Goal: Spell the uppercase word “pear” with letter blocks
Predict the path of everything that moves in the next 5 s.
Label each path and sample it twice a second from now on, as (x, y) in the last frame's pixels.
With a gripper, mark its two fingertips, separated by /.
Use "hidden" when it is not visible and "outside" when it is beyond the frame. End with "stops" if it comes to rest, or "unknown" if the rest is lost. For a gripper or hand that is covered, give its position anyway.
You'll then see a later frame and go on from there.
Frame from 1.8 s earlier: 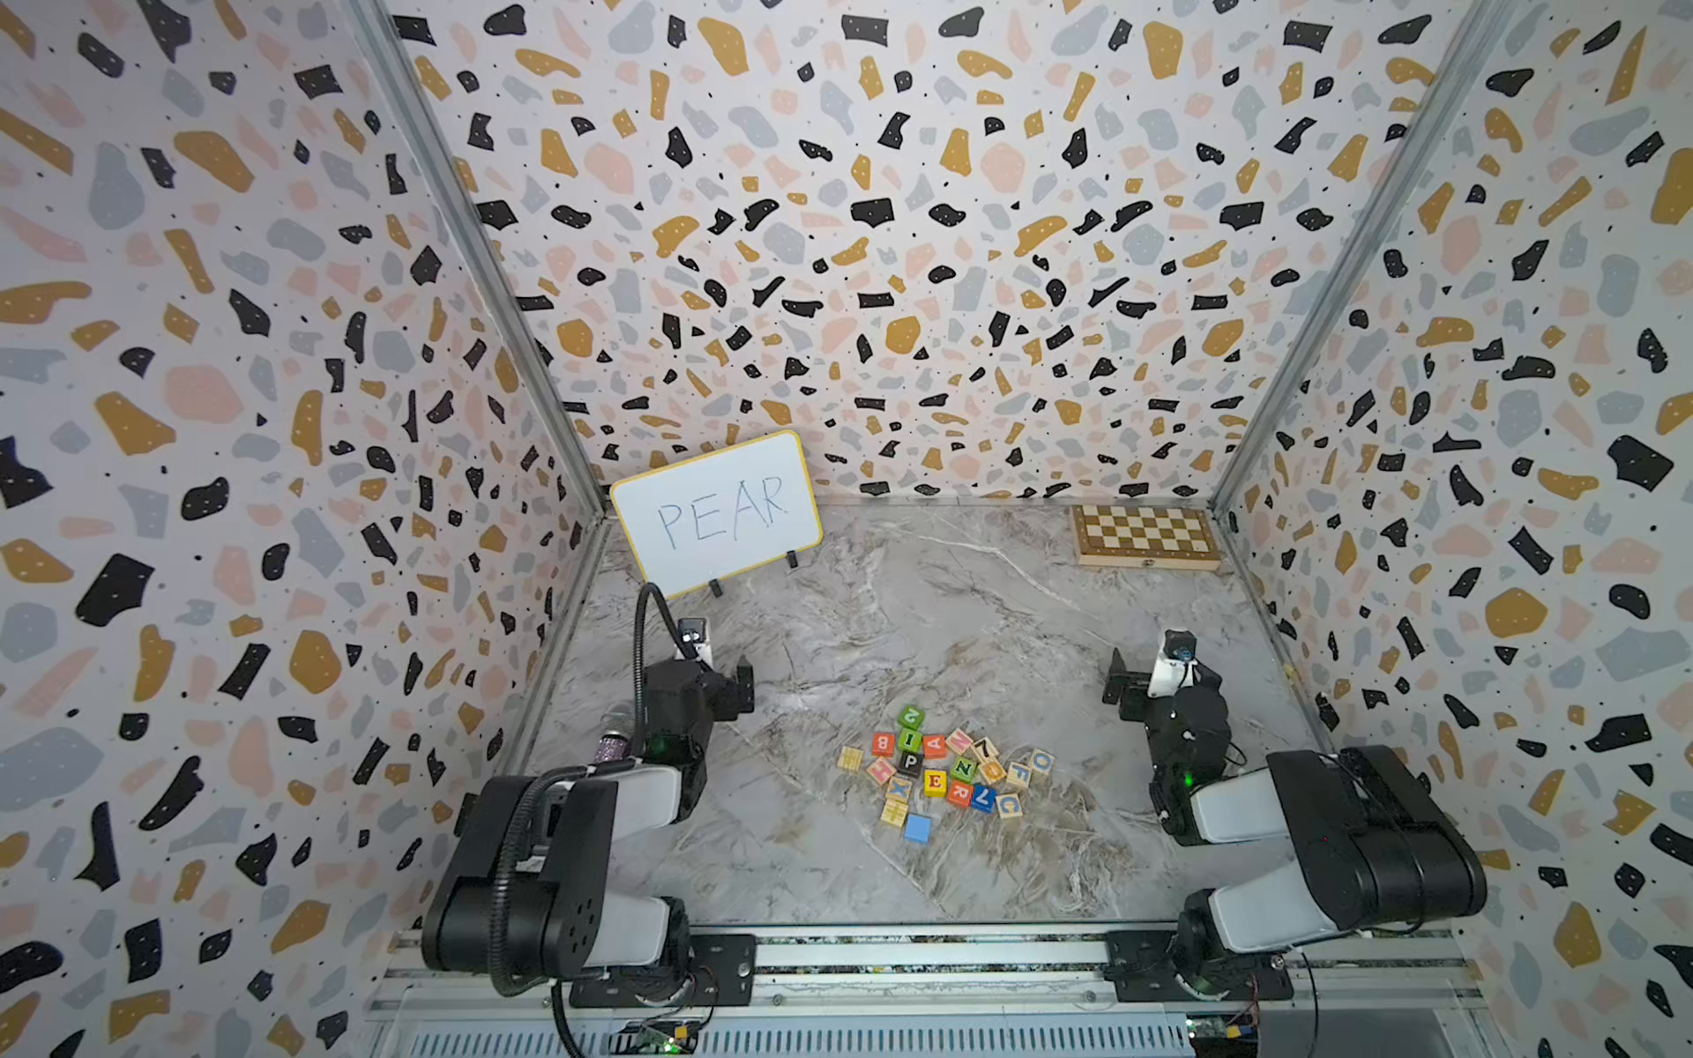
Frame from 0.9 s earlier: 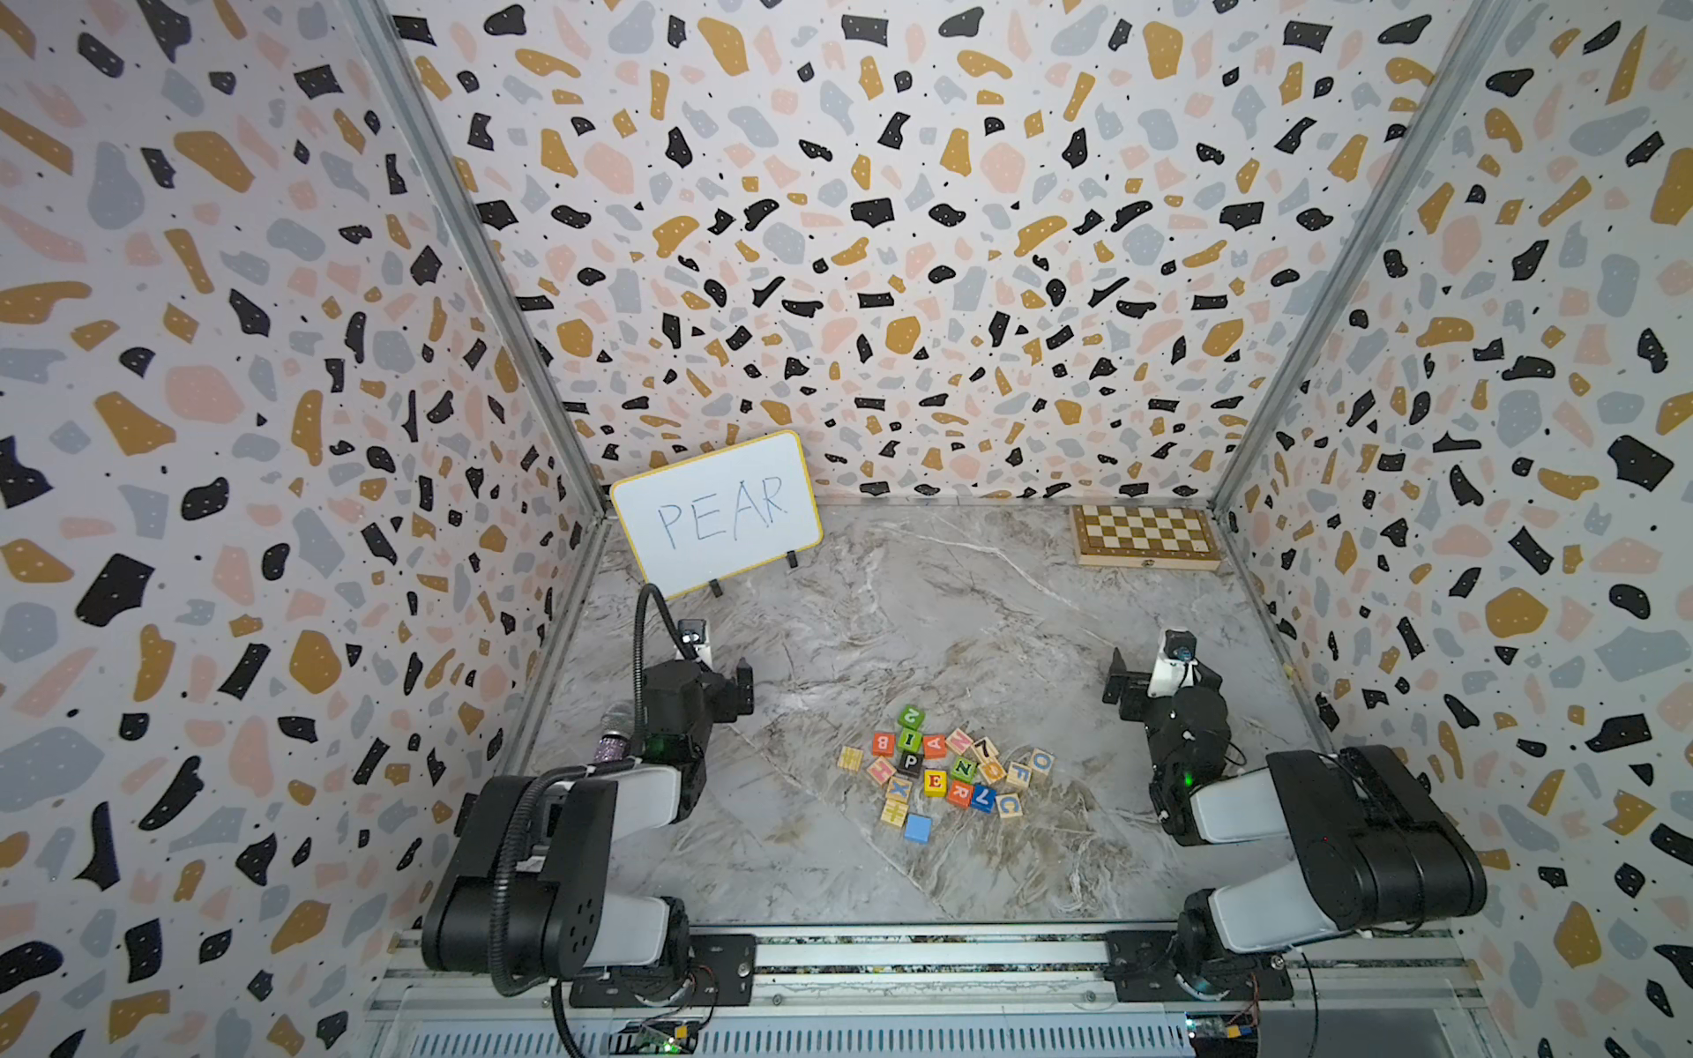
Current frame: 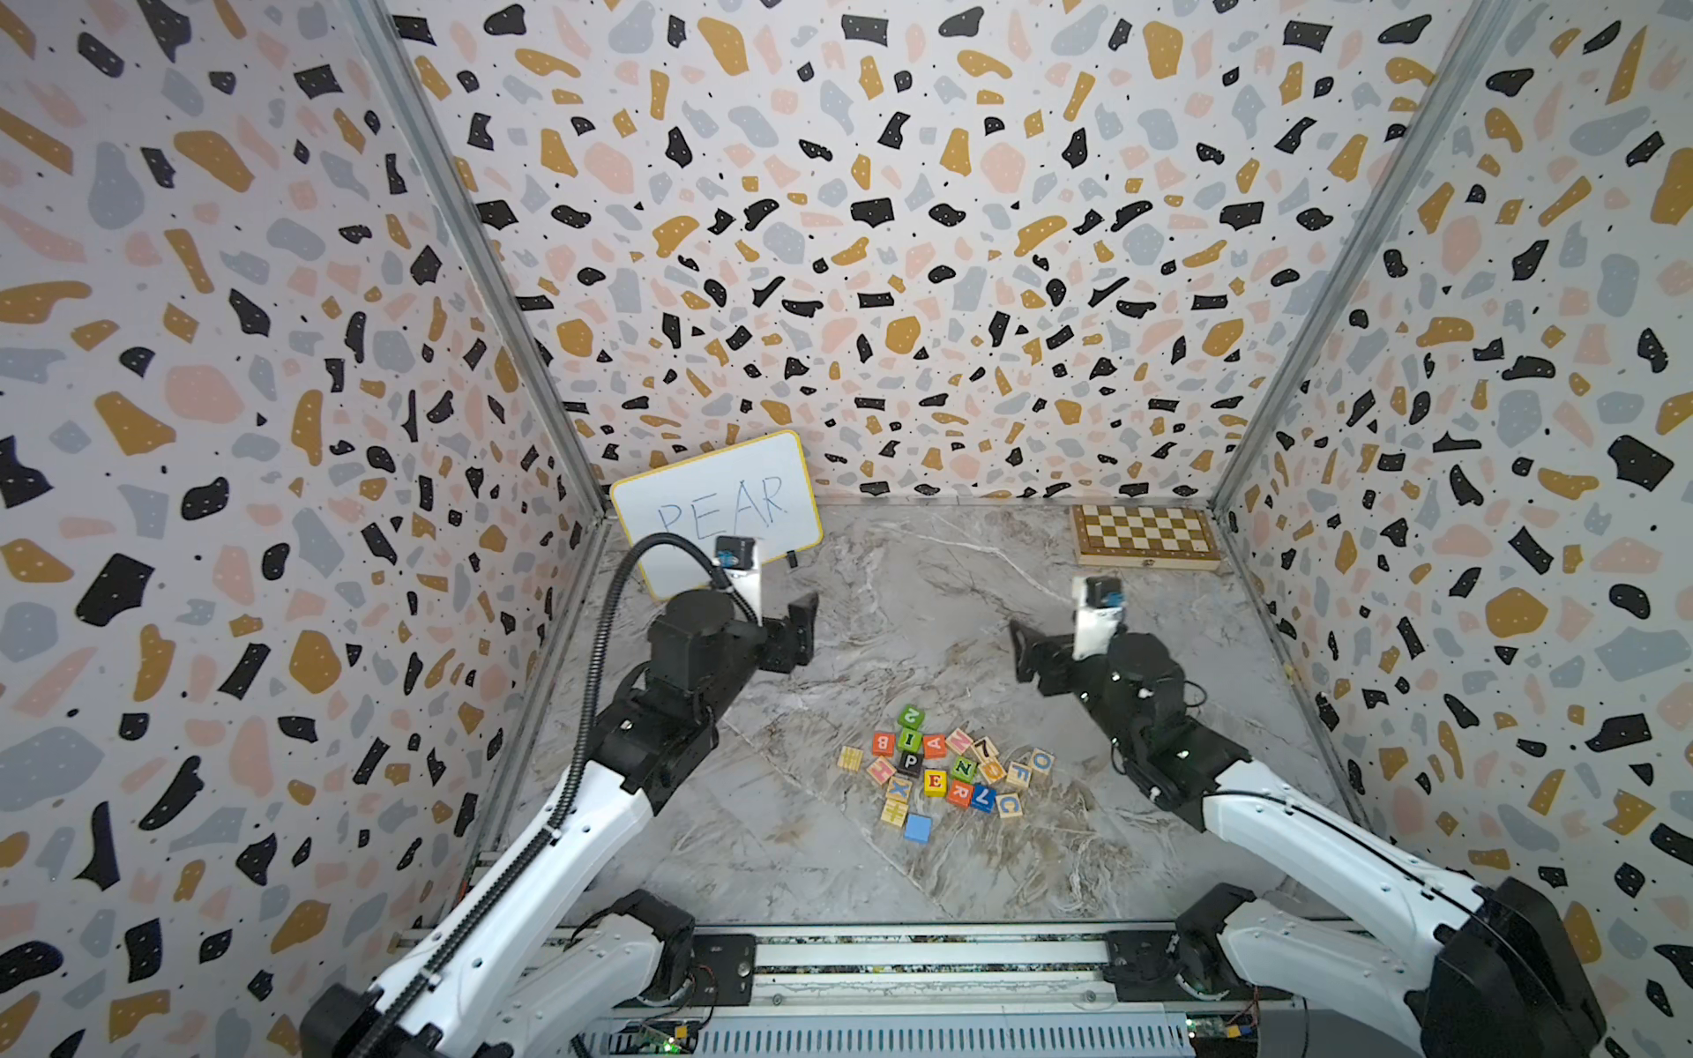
left gripper: (759, 587)/(815, 595) (807, 659)/(839, 680) (867, 702)/(880, 730) (901, 732)/(906, 764) (903, 739)/(910, 771) (905, 742)/(910, 774) (905, 745)/(910, 777) (903, 748)/(913, 781) (902, 750)/(915, 782) (903, 751)/(914, 778) (899, 736)/(907, 759)
right gripper: (1013, 622)/(1077, 616) (987, 693)/(1034, 690) (980, 733)/(1020, 723) (968, 767)/(1005, 731) (964, 769)/(1006, 715) (962, 772)/(1006, 717) (955, 783)/(997, 727) (955, 783)/(997, 727) (955, 783)/(997, 727) (958, 779)/(1000, 723) (958, 762)/(1000, 711)

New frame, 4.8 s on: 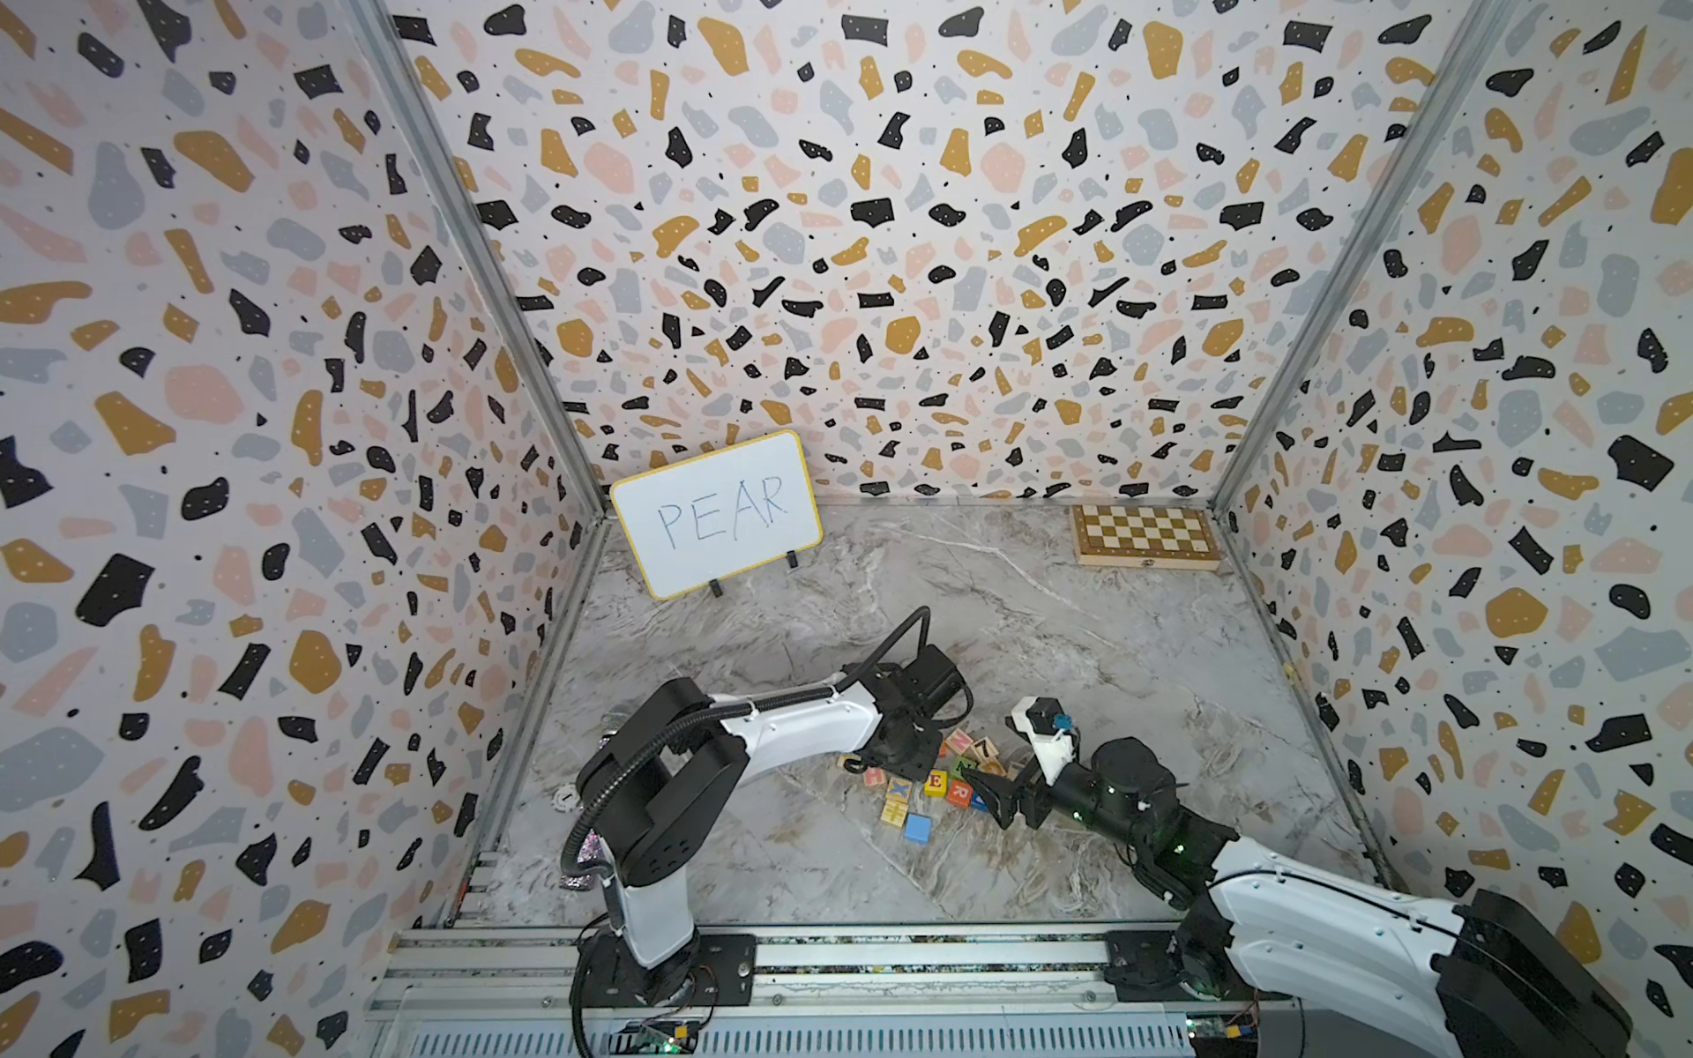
left gripper: (905, 749)/(913, 772) (888, 710)/(894, 733) (872, 671)/(876, 693) (861, 640)/(863, 661) (858, 627)/(858, 649) (860, 630)/(860, 651) (862, 629)/(862, 651) (862, 623)/(862, 647) (860, 608)/(862, 636) (870, 669)/(868, 701) (913, 747)/(906, 779)
right gripper: (960, 775)/(1003, 719) (953, 735)/(996, 694) (946, 696)/(988, 669) (927, 661)/(969, 644) (899, 643)/(938, 627) (896, 645)/(936, 630) (894, 645)/(934, 630) (894, 647)/(934, 631) (902, 662)/(942, 645) (941, 712)/(983, 689) (972, 779)/(1015, 737)

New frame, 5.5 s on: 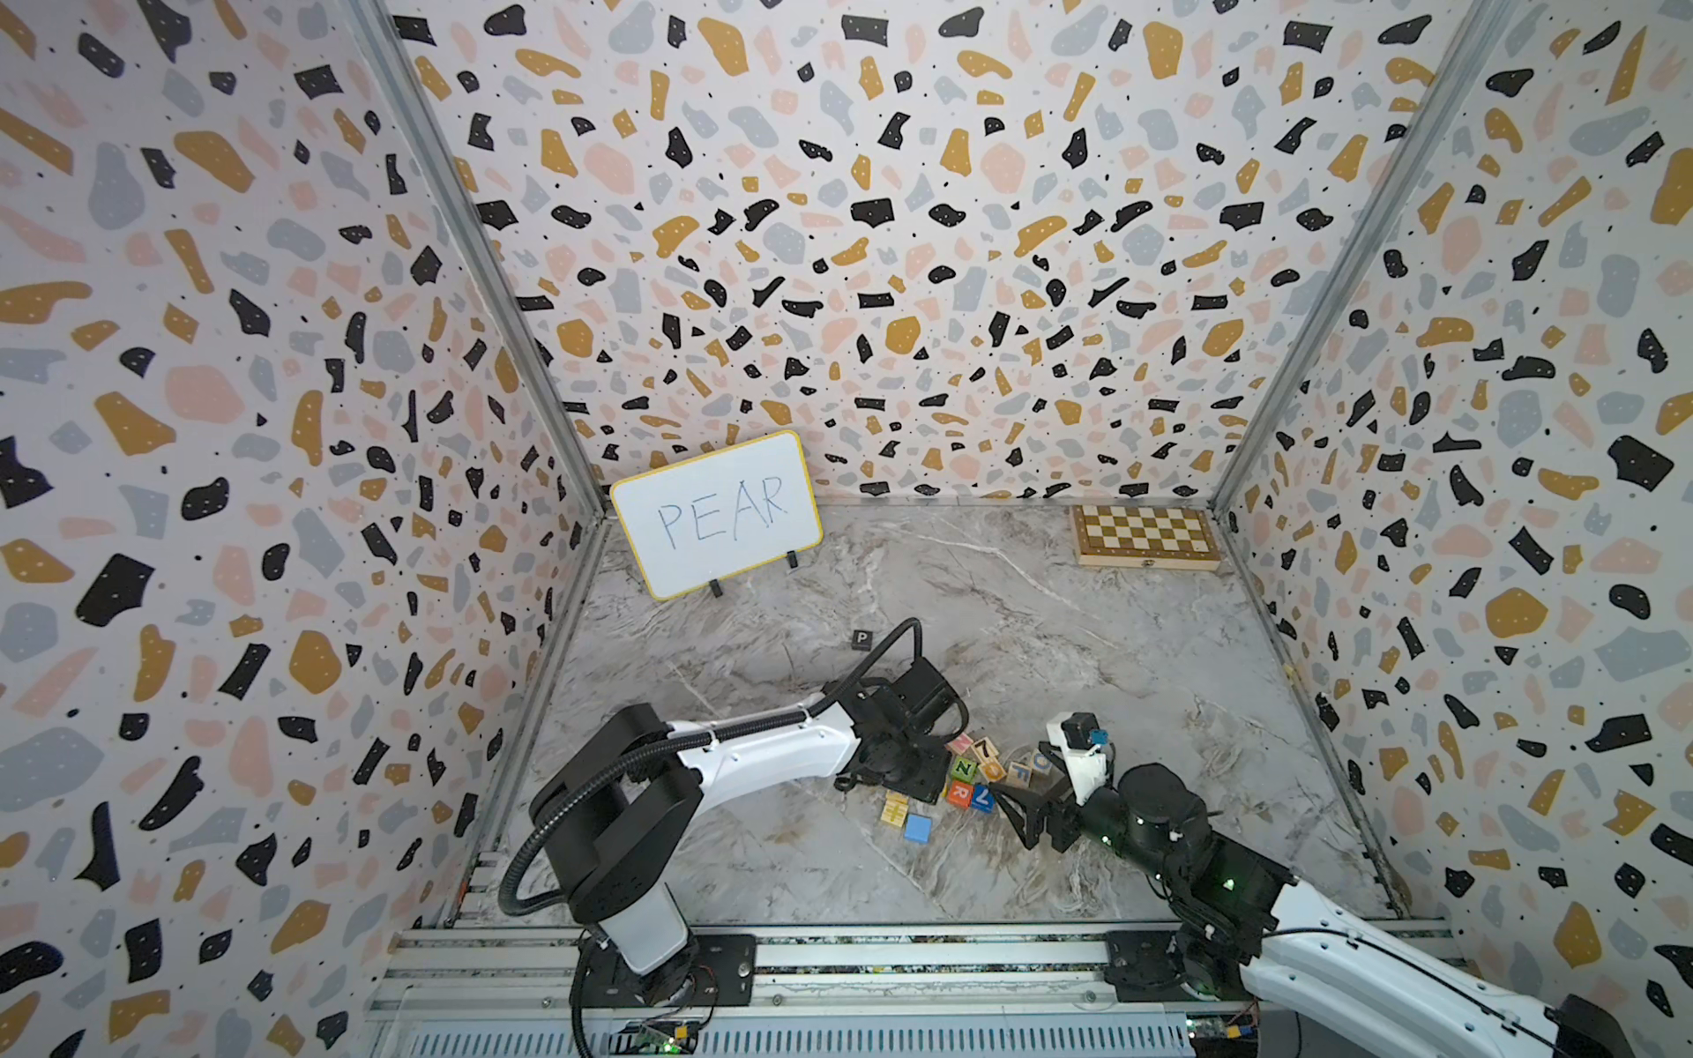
left gripper: (931, 767)/(928, 799) (934, 769)/(933, 801) (934, 771)/(934, 800) (934, 772)/(934, 798) (934, 772)/(934, 796) (934, 772)/(934, 796) (932, 755)/(932, 776) (920, 715)/(920, 736) (904, 656)/(904, 677) (902, 636)/(902, 657) (902, 627)/(902, 648)
right gripper: (989, 788)/(1037, 749) (989, 788)/(1037, 749) (985, 793)/(1033, 754) (984, 796)/(1032, 756) (984, 797)/(1031, 756) (984, 799)/(1029, 756) (989, 776)/(1035, 743) (974, 740)/(1022, 712) (958, 689)/(1004, 668) (955, 660)/(999, 648) (952, 648)/(995, 640)

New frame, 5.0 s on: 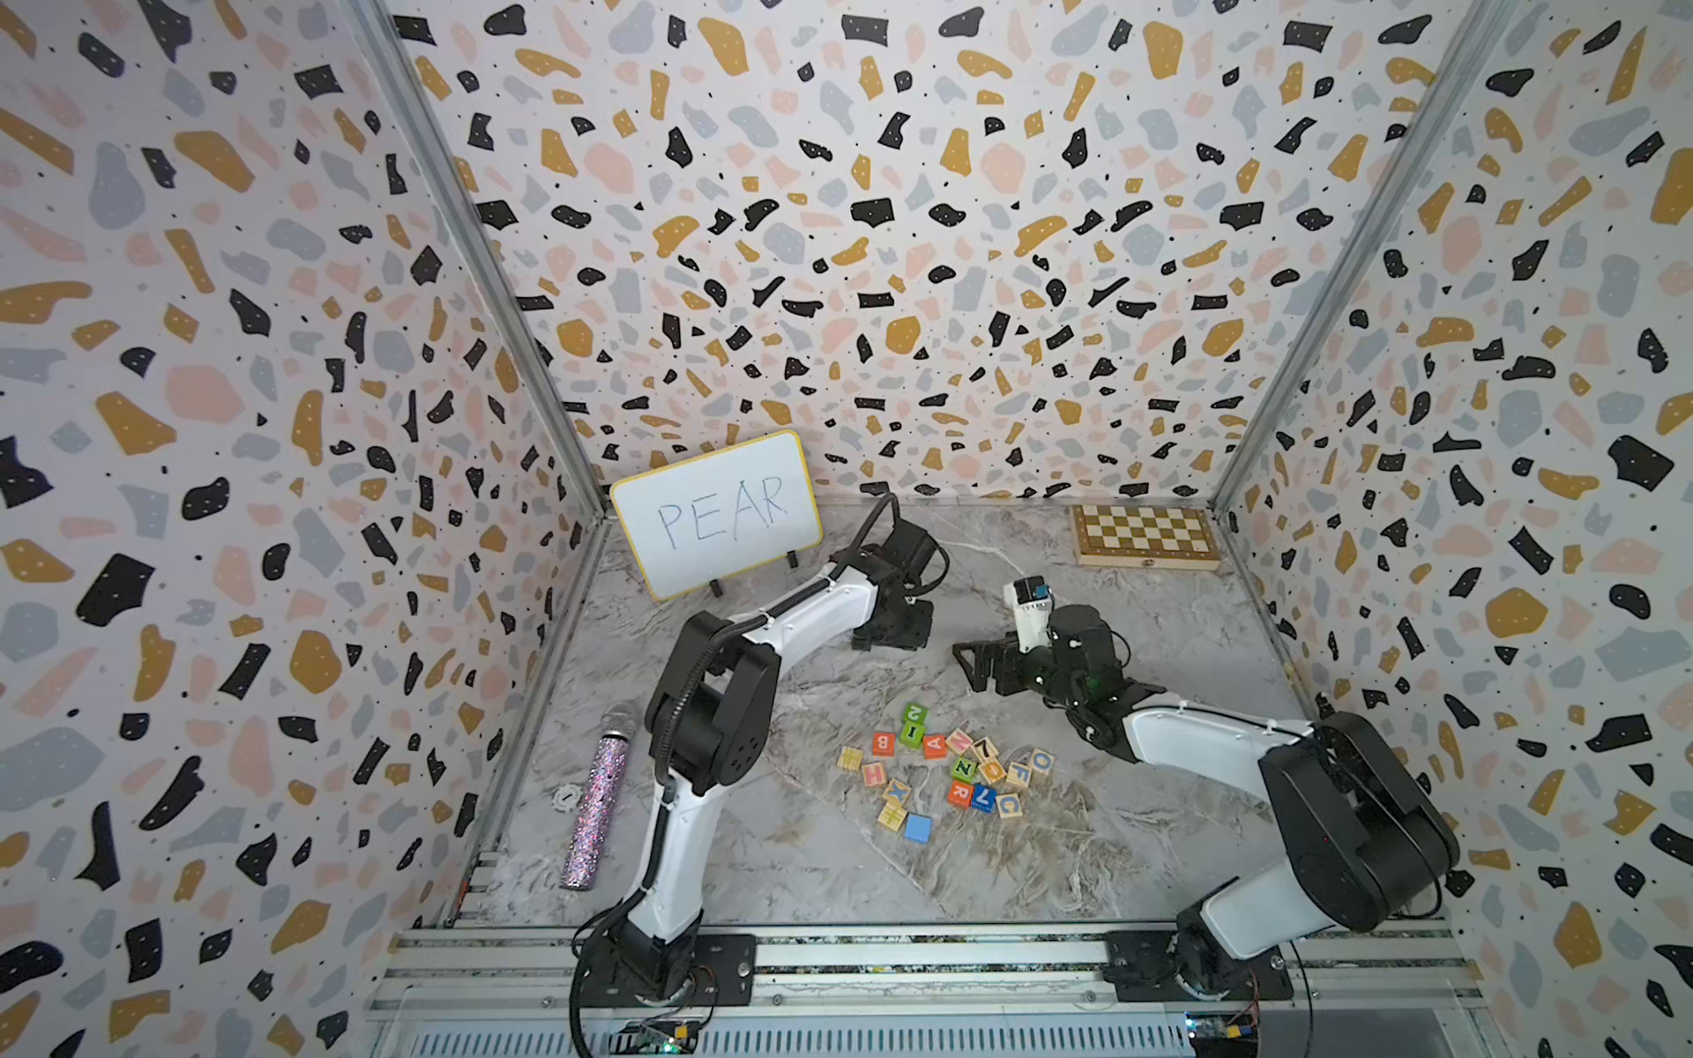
left gripper: (902, 627)/(902, 648) (897, 627)/(897, 648) (896, 623)/(896, 644) (897, 627)/(897, 648) (897, 627)/(897, 648) (897, 625)/(897, 647) (897, 613)/(897, 637) (896, 594)/(896, 618) (887, 616)/(885, 645) (850, 669)/(868, 689) (829, 727)/(866, 730)
right gripper: (952, 648)/(995, 640) (950, 651)/(992, 643) (947, 652)/(989, 643) (946, 654)/(988, 644) (942, 659)/(985, 647) (937, 663)/(981, 650) (939, 661)/(981, 648) (938, 662)/(981, 649) (930, 683)/(974, 669) (923, 715)/(964, 699) (918, 737)/(954, 718)

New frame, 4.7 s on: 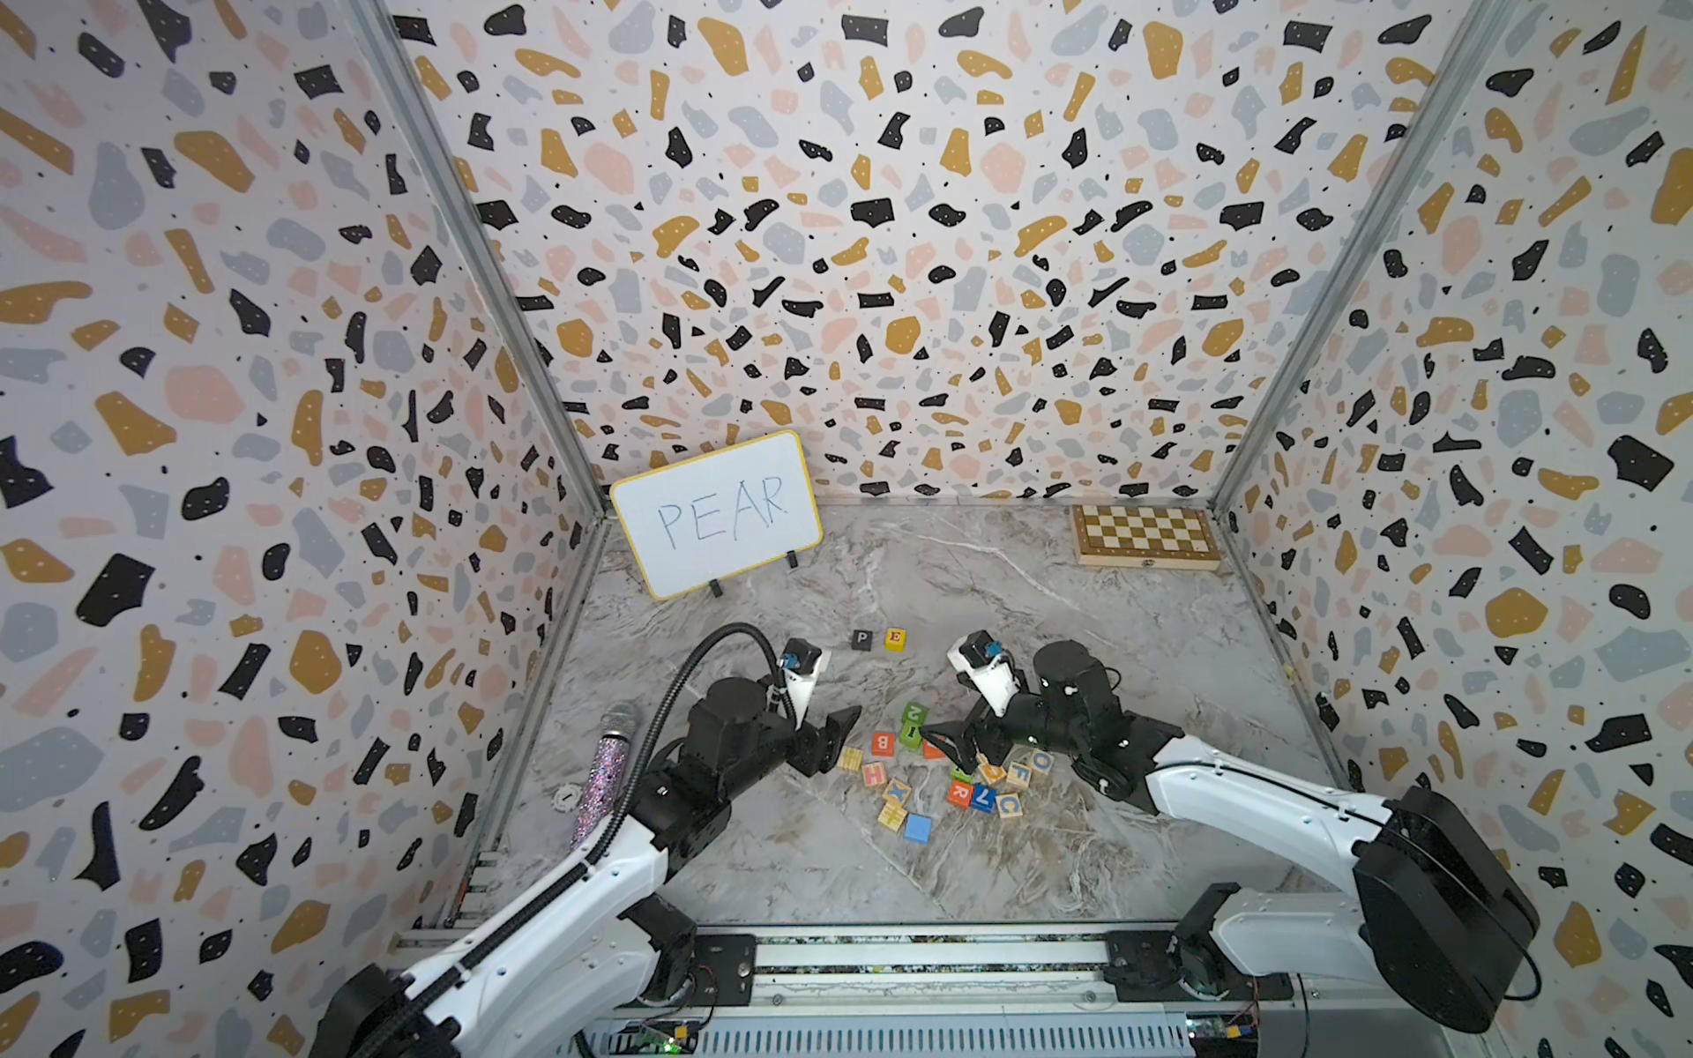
left gripper: (823, 704)/(860, 712) (835, 748)/(872, 746) (856, 768)/(898, 768) stops
right gripper: (920, 730)/(960, 714) (916, 742)/(948, 722) stops

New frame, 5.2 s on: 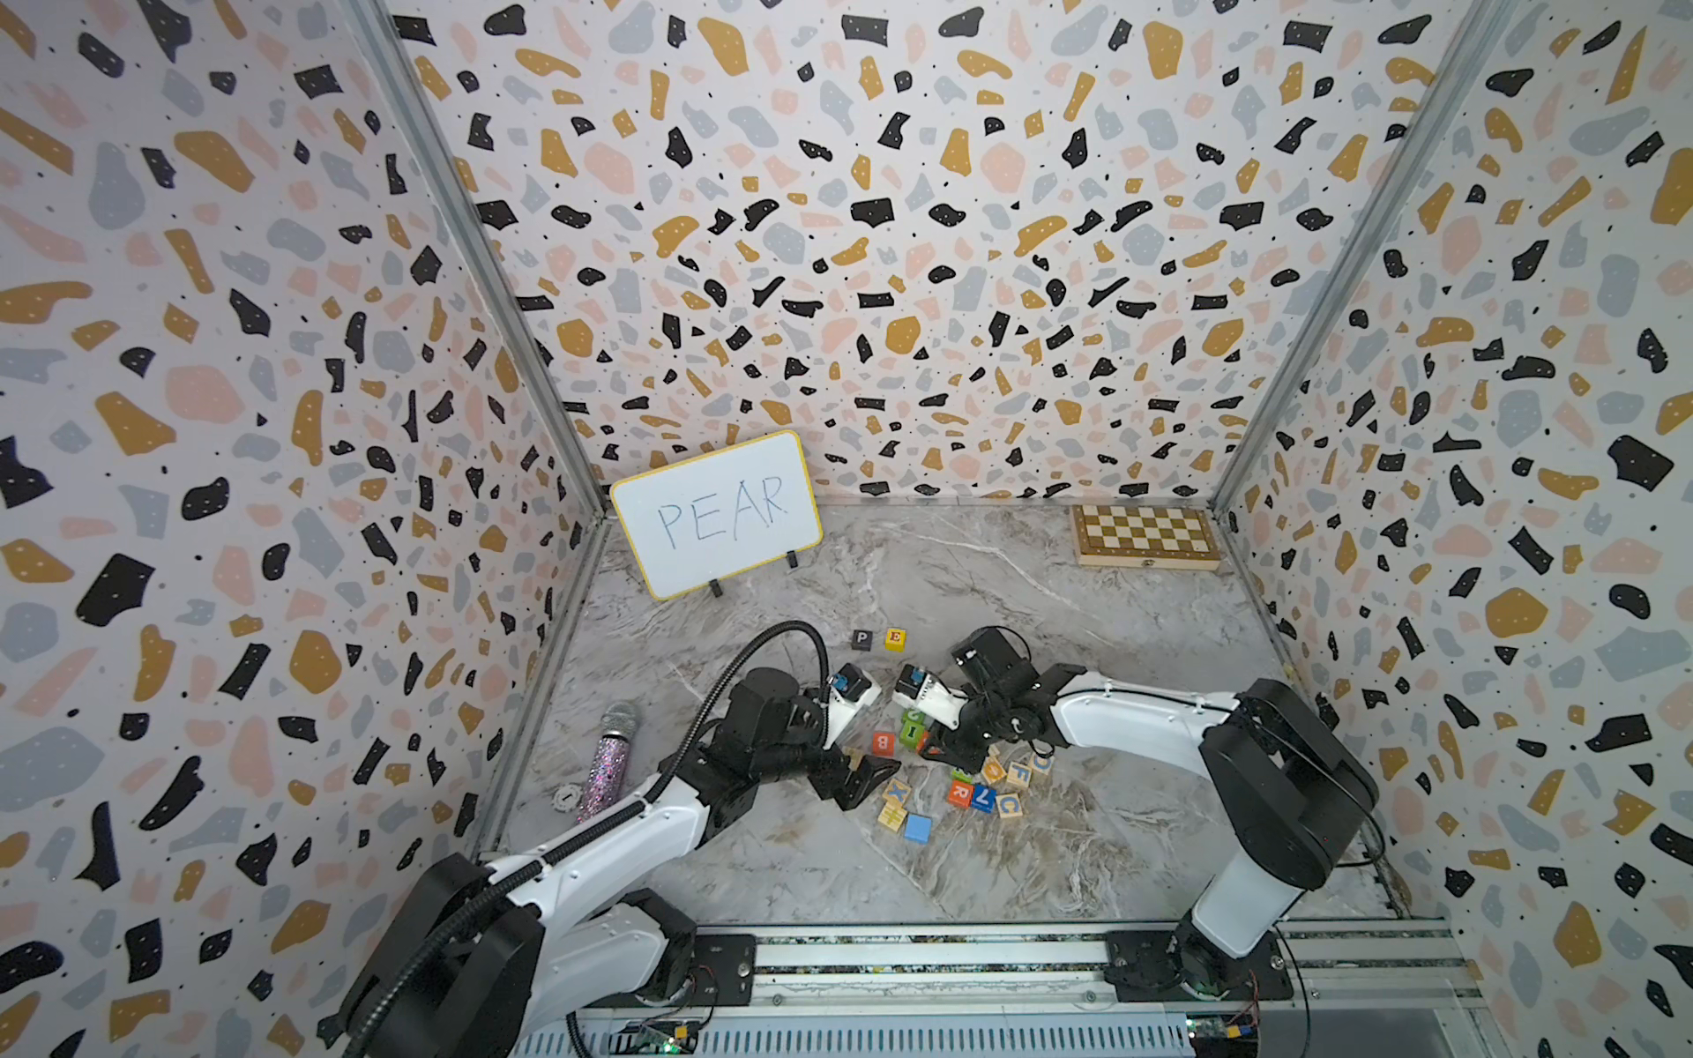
red letter A block: (934, 741) (928, 698) (926, 630) hidden hidden hidden hidden hidden hidden hidden hidden
left gripper: (862, 762)/(905, 764) (858, 725)/(896, 727) (854, 645)/(889, 648) (870, 611)/(899, 616) stops
right gripper: (920, 751)/(936, 730) (915, 707)/(931, 687) (915, 637)/(931, 619) (926, 627)/(936, 608) (926, 636)/(935, 617) (925, 643)/(933, 625) stops

